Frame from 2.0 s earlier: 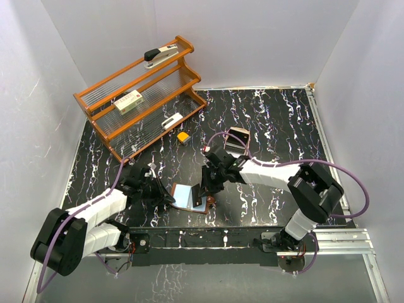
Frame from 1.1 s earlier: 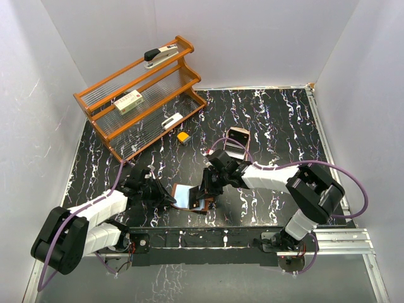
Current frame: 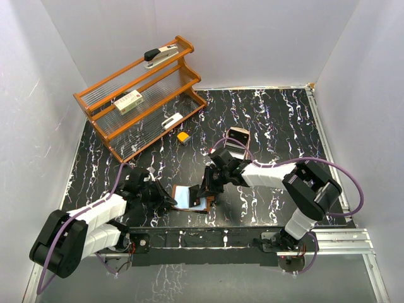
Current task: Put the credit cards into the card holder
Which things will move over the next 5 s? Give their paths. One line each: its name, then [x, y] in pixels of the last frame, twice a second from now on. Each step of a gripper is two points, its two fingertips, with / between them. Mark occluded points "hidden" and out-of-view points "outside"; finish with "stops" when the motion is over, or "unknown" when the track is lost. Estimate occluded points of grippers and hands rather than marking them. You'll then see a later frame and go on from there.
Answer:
robot's right gripper: [198, 195]/[199, 196] [197, 195]/[198, 195] [198, 194]/[200, 195] [198, 195]/[200, 196] [196, 199]/[197, 199] [196, 198]/[197, 198] [196, 195]/[198, 196] [196, 196]/[198, 197] [198, 194]/[199, 194] [194, 197]/[199, 199] [188, 196]/[195, 198]

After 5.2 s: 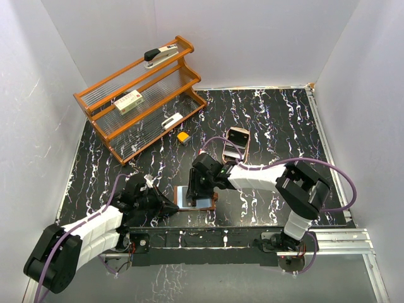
robot's right gripper: [187, 196]/[197, 197] [188, 197]/[196, 198] [187, 198]/[192, 197] [194, 196]/[201, 195] [201, 174]/[208, 172] [227, 134]/[237, 130] [238, 133]/[247, 124] stops

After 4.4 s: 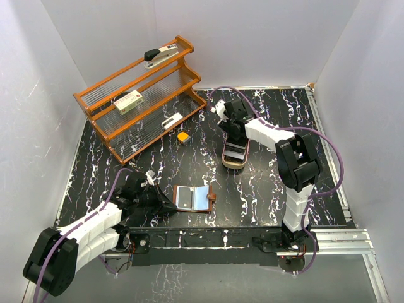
black credit card: hidden hidden hidden hidden hidden hidden [209, 153] [197, 176] [194, 182] stops
robot's left gripper: [176, 208]/[176, 207] [176, 207]/[177, 207] [176, 207]/[177, 206] [176, 207]/[177, 207] [176, 207]/[177, 207] [173, 208]/[178, 204] [169, 196]/[176, 190] [172, 187]/[180, 181] [183, 180]/[187, 175] [187, 177]/[188, 175] [188, 176]/[188, 175]
robot's right gripper: [238, 133]/[246, 123] [239, 134]/[246, 125] [240, 130]/[246, 123] [242, 127]/[245, 124] [243, 130]/[244, 129] [235, 134]/[236, 133] [209, 154]/[210, 153] [199, 178]/[200, 178] [195, 179]/[196, 179] [195, 181]/[196, 181] [196, 183]/[196, 183]

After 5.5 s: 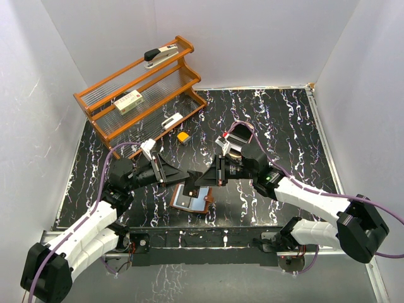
black credit card: [193, 184] [193, 185] [193, 188] [189, 192] [187, 196] [187, 199] stops
robot's left gripper: [188, 177]/[189, 174] [188, 178]/[189, 178] [189, 179]/[189, 179] [185, 183]/[185, 183] [183, 187]/[184, 187] [183, 192]/[184, 192] stops
robot's right gripper: [195, 183]/[195, 183] [195, 185]/[196, 185] [196, 186]/[198, 187] [203, 188]/[208, 189] [202, 193]/[207, 193] [210, 198]/[215, 196] stops

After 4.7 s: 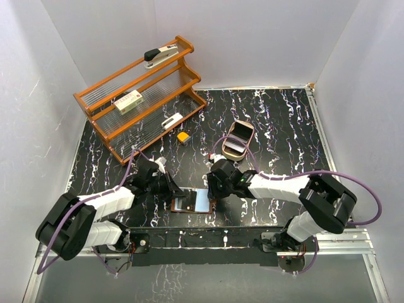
robot's left gripper: [184, 194]/[184, 194] [184, 192]/[185, 192] [185, 193]/[186, 193] [185, 194]/[185, 193] [187, 191]/[188, 190] [188, 192]/[188, 192] [185, 192]/[189, 191] [183, 194]/[189, 191] [184, 195]/[190, 192] [188, 196]/[193, 193] [190, 197]/[195, 194]

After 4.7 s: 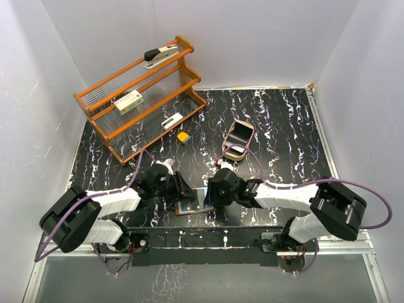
robot's left gripper: [190, 196]/[195, 194] [189, 197]/[195, 194] [194, 199]/[199, 195] [198, 199]/[204, 195] [187, 200]/[194, 196] [173, 202]/[182, 198] [169, 205]/[176, 201] [175, 203]/[180, 201] [176, 203]/[181, 200] [176, 202]/[181, 199] [179, 196]/[187, 192]
robot's right gripper: [205, 202]/[212, 202] [204, 202]/[212, 202] [204, 202]/[211, 202] [205, 202]/[211, 202] [208, 203]/[213, 203] [203, 200]/[209, 200] [202, 201]/[209, 201] [203, 202]/[209, 202] [200, 200]/[206, 200] [196, 198]/[203, 198] [195, 198]/[201, 198]

